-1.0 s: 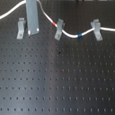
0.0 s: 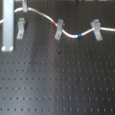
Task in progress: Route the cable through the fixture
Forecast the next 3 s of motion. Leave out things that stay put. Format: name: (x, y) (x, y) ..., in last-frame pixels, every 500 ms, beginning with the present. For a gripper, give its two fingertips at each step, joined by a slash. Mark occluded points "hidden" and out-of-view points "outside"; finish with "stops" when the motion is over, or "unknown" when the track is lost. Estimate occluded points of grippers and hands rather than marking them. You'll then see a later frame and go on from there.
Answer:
white cable with colored bands: (56, 24) (55, 25) (55, 27) stops
robot gripper: (26, 12)/(26, 10) (19, 14)/(21, 12) (15, 14)/(18, 12) (15, 16)/(18, 14) (15, 17)/(18, 15) (15, 18)/(17, 16) (14, 18)/(17, 16)

